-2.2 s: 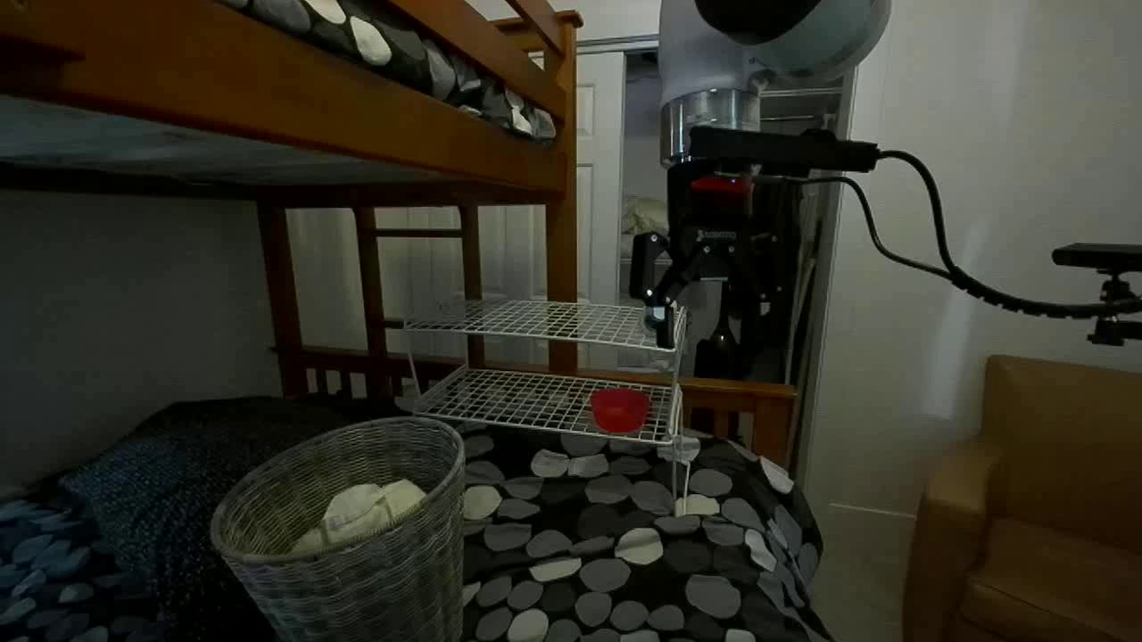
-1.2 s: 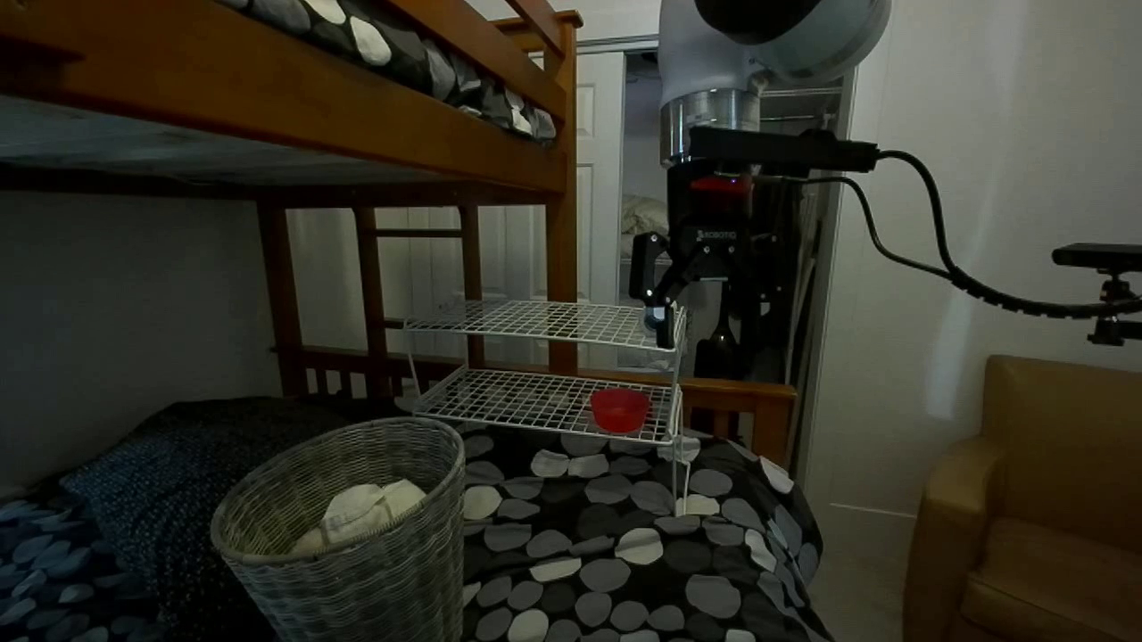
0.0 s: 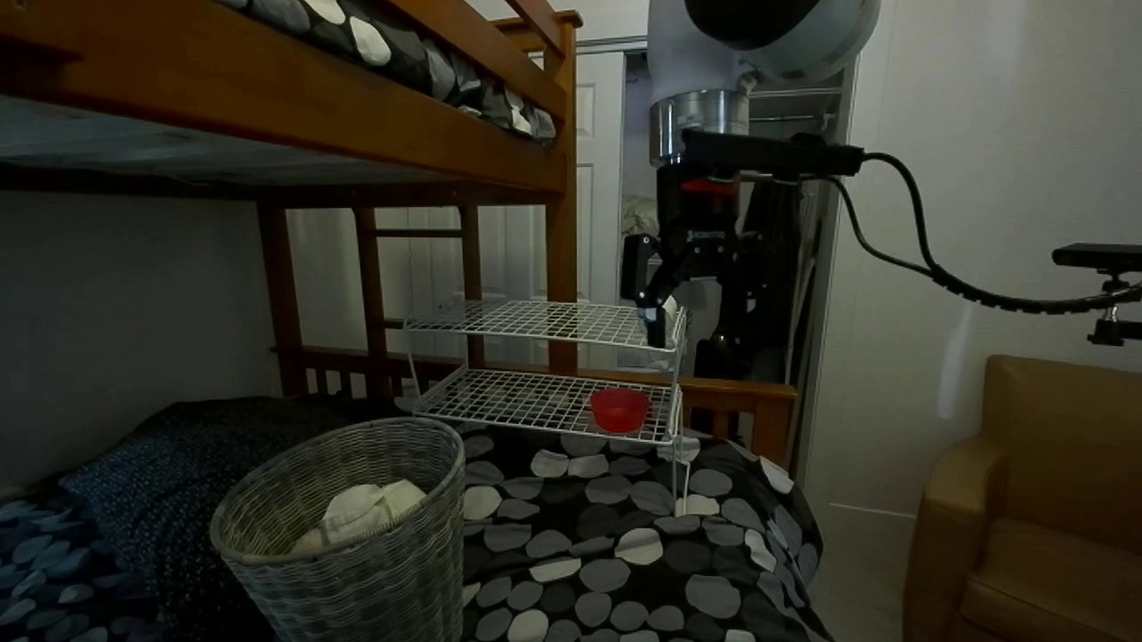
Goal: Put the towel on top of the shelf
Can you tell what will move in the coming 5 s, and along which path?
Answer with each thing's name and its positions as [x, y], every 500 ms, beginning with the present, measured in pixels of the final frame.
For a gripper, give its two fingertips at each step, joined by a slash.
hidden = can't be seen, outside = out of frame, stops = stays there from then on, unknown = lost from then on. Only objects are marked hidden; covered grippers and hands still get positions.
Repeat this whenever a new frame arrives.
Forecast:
gripper: [734, 337]/[661, 347] [627, 372]/[569, 395] [585, 382]/[532, 408] [442, 384]/[382, 421] [393, 403]/[329, 444] [389, 400]/[326, 440] [363, 414]/[302, 454] [377, 476]/[314, 518] [392, 489]/[333, 533] [386, 517]/[343, 550] [361, 554]/[352, 561]

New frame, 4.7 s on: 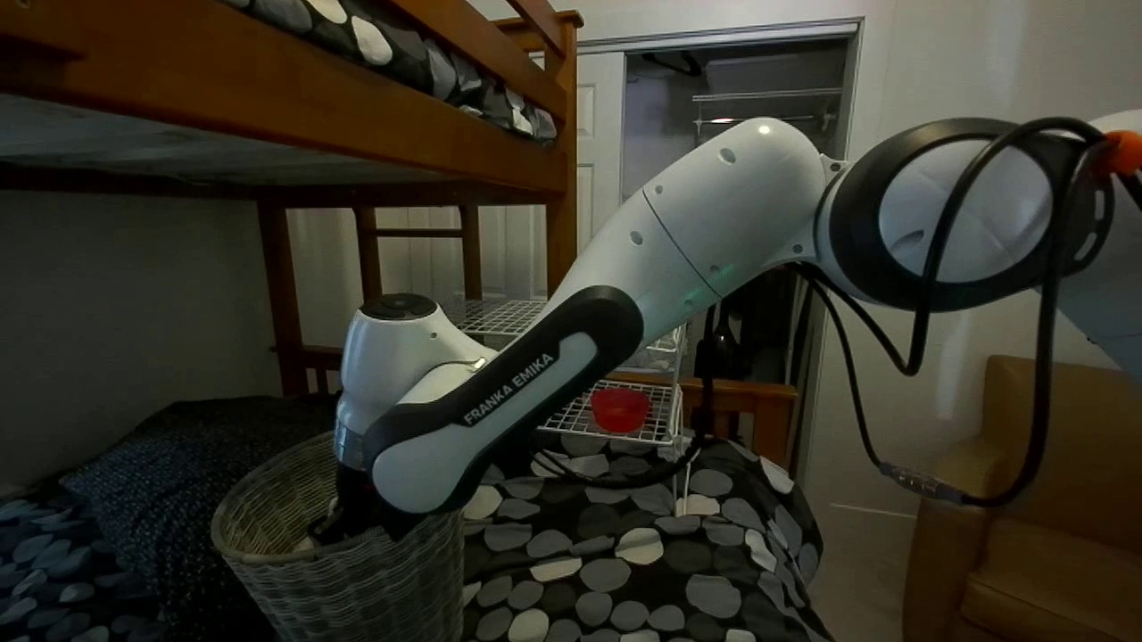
white towel: [360, 547] [359, 550] [362, 529] [397, 481] [432, 433] [455, 398] [526, 362] [550, 332] [587, 306] [601, 290] [595, 311]
gripper: [376, 537]/[345, 562] [356, 555]/[354, 556] [343, 505]/[341, 506] [404, 436]/[402, 436] [492, 327]/[491, 327] [518, 288]/[517, 288] [605, 192]/[604, 192] [611, 155]/[610, 154] [619, 99]/[618, 98] [644, 87]/[643, 86] [627, 105]/[621, 100]

